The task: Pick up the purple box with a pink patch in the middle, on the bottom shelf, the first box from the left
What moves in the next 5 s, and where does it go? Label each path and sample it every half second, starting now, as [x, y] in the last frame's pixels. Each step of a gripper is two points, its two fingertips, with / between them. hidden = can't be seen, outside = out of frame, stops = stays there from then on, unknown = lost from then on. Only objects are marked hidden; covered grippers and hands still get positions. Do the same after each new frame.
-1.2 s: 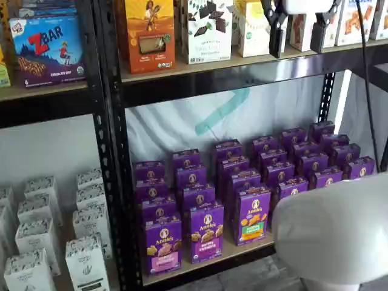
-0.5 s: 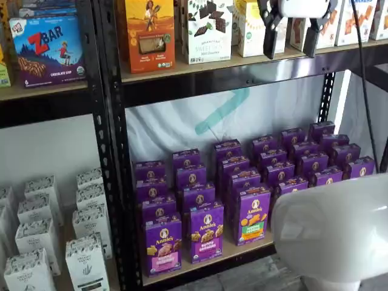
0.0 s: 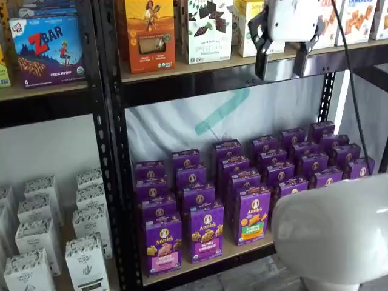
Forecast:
robot gripper: [261, 79]/[299, 77] [248, 113]/[284, 110] [233, 154]/[268, 149] [224, 186]/[258, 180] [219, 210]/[252, 204] [212, 229]/[245, 220] [201, 239]/[232, 231] [187, 246]/[218, 238] [177, 248]/[208, 239] [171, 242]/[201, 234] [169, 237]/[198, 229]

